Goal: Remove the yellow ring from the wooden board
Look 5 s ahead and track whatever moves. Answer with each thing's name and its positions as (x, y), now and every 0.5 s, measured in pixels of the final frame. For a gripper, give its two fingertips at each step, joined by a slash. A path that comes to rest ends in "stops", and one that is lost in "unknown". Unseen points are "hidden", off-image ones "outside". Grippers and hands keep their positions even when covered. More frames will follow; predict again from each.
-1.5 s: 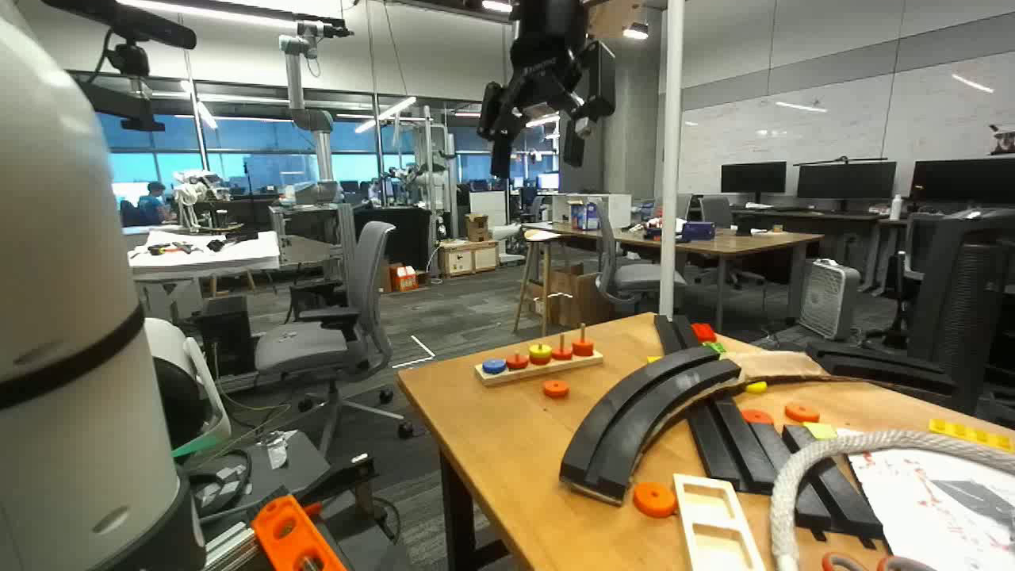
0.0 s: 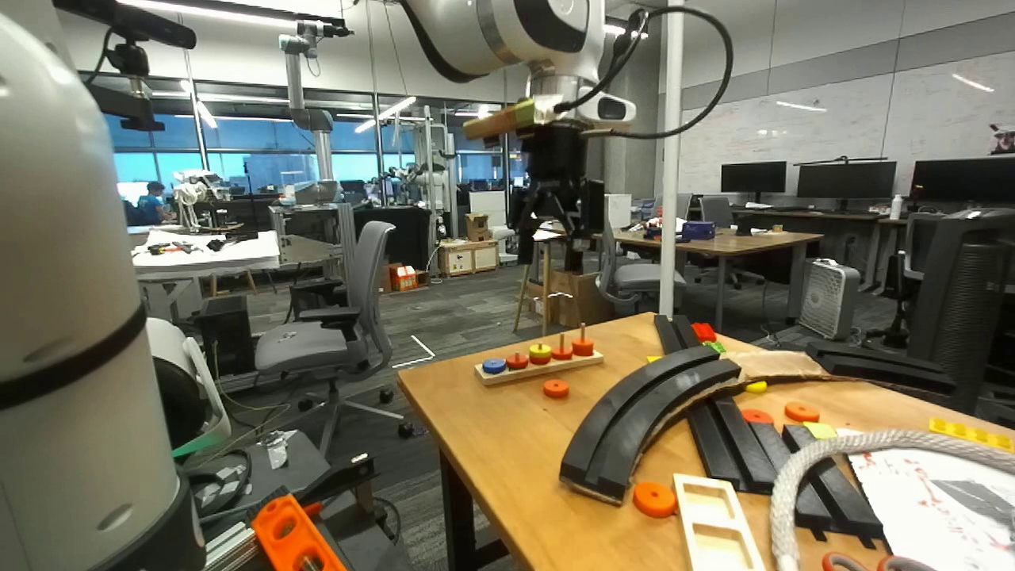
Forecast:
gripper: (572, 272)/(527, 266) (528, 328)/(495, 316) (529, 322)/(499, 309) (544, 328)/(515, 313) (554, 343)/(525, 326) (555, 356)/(526, 336) (559, 358)/(530, 339) (560, 359)/(533, 341) (554, 358)/(540, 349) (553, 357)/(540, 348) (552, 347)/(538, 340)

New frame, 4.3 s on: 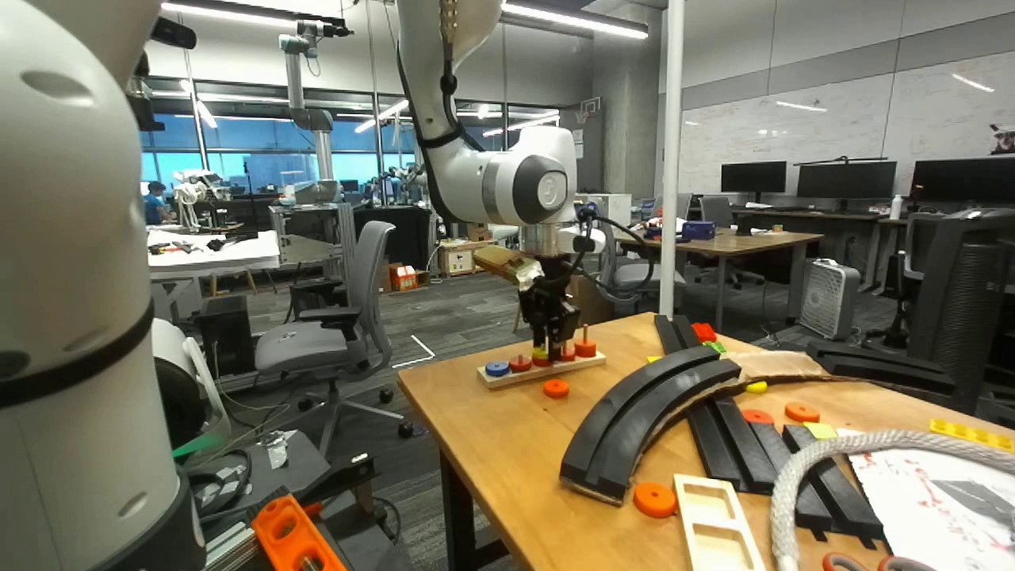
yellow ring: (544, 352) (549, 344) (555, 337) (572, 335) (608, 351) (624, 367) stops
gripper: (554, 358)/(540, 349) (552, 351)/(538, 344) (554, 337)/(540, 330) (583, 341)/(570, 333) (623, 361)/(609, 350) (636, 377)/(622, 366) (638, 379)/(612, 359) (627, 325)/(592, 313) (584, 265)/(550, 265) (545, 266)/(505, 267) (534, 232)/(477, 236)

